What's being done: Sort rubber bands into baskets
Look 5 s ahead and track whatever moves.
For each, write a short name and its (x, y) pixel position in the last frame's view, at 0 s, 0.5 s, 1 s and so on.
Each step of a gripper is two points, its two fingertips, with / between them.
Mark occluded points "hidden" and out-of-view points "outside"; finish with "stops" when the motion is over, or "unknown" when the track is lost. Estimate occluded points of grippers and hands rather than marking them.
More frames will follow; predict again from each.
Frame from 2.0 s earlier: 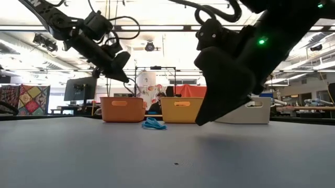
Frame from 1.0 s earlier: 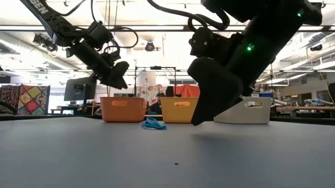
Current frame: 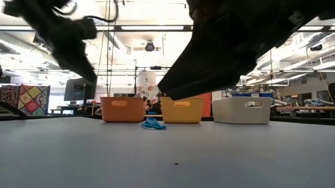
blue rubber band: hidden hidden hidden hidden hidden hidden (18, 121) (75, 97) (103, 90) hidden hidden
robot's left gripper: (96, 81)/(97, 79) (42, 93)/(36, 88) outside outside outside outside (14, 121)/(14, 121) (79, 95)/(79, 95) (108, 86)/(108, 86) (124, 85)/(124, 85) (123, 92)/(128, 92)
robot's right gripper: (161, 90)/(172, 98) (148, 79)/(158, 89) (147, 75)/(156, 85) (154, 86)/(162, 93) (151, 88)/(160, 94) (150, 92)/(159, 96) (151, 95)/(158, 98) (165, 109)/(171, 110) (176, 117)/(182, 116) (179, 119)/(184, 118) (180, 119)/(185, 119)

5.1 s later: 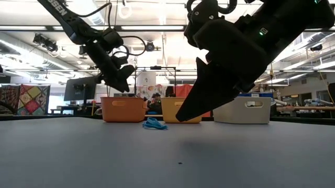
robot's left gripper: (124, 91)/(128, 91) (122, 81)/(125, 80) (85, 91)/(85, 89) outside outside outside outside outside outside outside outside
robot's right gripper: (180, 119)/(185, 119) (181, 119)/(186, 119) (179, 117)/(184, 117) (184, 119)/(187, 117) (182, 119)/(185, 118) (180, 119)/(183, 117) (178, 119)/(180, 115) outside (204, 96)/(202, 94) (204, 105)/(201, 104) (203, 104)/(201, 104)

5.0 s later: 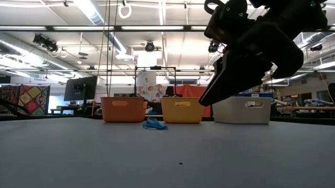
blue rubber band: hidden hidden hidden hidden hidden (75, 97) (97, 93) (120, 89) (134, 82) (134, 72) (131, 70)
robot's left gripper: outside outside outside outside outside (91, 86)/(91, 86) (121, 85)/(121, 85) (129, 83)/(129, 83) (134, 81)/(134, 81) (134, 68)/(134, 68) (132, 64)/(132, 64)
robot's right gripper: (203, 104)/(201, 104) (203, 104)/(200, 104) (202, 106)/(200, 105) (204, 108)/(202, 107) (213, 112)/(212, 112) (231, 116)/(230, 116) (243, 120)/(243, 119) (245, 120)/(245, 120) (254, 123)/(254, 119) (243, 123)/(244, 118) (232, 123)/(232, 119)

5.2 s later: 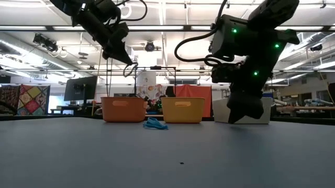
blue rubber band: hidden hidden hidden hidden hidden hidden (324, 104) (274, 92) (240, 79) (226, 71) (215, 63)
robot's left gripper: (131, 64)/(132, 64) (124, 81)/(126, 80) (130, 78)/(133, 77) (153, 53)/(154, 50) (176, 25)/(174, 20) (195, 52)/(194, 48) (205, 61)/(205, 59) (209, 58)/(210, 56) (207, 68)/(210, 67) (208, 73)/(212, 73) (211, 70)/(217, 68)
robot's right gripper: (231, 123)/(232, 119) (224, 122)/(225, 118) (219, 114)/(220, 112) outside outside outside outside (268, 83)/(268, 83) (241, 76)/(241, 76) (225, 60)/(226, 60) (218, 58)/(218, 58)

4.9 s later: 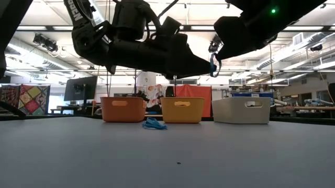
blue rubber band: (216, 65) (211, 58) (201, 63) (184, 84) (156, 75) (138, 75) hidden hidden hidden hidden hidden
blue rubber band: (156, 126) (156, 126) (156, 126) (156, 126) (156, 126) (156, 126) (156, 126) (156, 126) (155, 126) (154, 126) (152, 109)
blue rubber band: (153, 122) (153, 122) (153, 122) (153, 122) (153, 122) (153, 122) (153, 122) (153, 122) (153, 122) (153, 122) (150, 115)
robot's left gripper: (210, 70)/(216, 68) (213, 69)/(217, 67) (213, 75)/(214, 74) (194, 80)/(194, 80) (161, 71)/(161, 71) (142, 76)/(143, 76) (123, 86)/(125, 87) (121, 84)/(128, 87) (134, 86)/(141, 87) (142, 63)/(148, 62) (142, 66)/(143, 64)
robot's right gripper: (218, 60)/(218, 60) (211, 53)/(212, 53) (205, 43)/(205, 42) (209, 64)/(214, 63) (211, 91)/(220, 91) (187, 90)/(196, 96) (159, 101)/(167, 109) (157, 120)/(163, 120) (161, 125)/(167, 124) (164, 129)/(167, 129) (164, 117)/(164, 117)

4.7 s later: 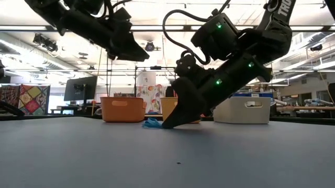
blue rubber band: (154, 125) (153, 96) (157, 64) (157, 62) (156, 62) (156, 61) (157, 67) hidden hidden hidden hidden
blue rubber band: (153, 122) (152, 106) (166, 86) (179, 119) (181, 125) (181, 125) (181, 125) (183, 125) (185, 125) (184, 124) (178, 116)
robot's left gripper: (144, 60)/(149, 58) (140, 70)/(140, 71) (148, 69)/(143, 70) (152, 67)/(152, 69) (153, 63)/(152, 65) (153, 61)/(153, 61) (152, 63)/(152, 63) (143, 78)/(143, 78) (125, 96)/(128, 96) (126, 85)/(135, 84) (151, 54)/(147, 50)
robot's right gripper: (165, 130)/(166, 130) (160, 91)/(160, 91) (165, 59)/(165, 59) (166, 60)/(166, 60) (166, 60)/(166, 60) (166, 60)/(166, 60) (166, 64)/(168, 65) (176, 94)/(179, 95) (175, 127)/(177, 126) (177, 128)/(178, 128) (174, 109)/(174, 109)

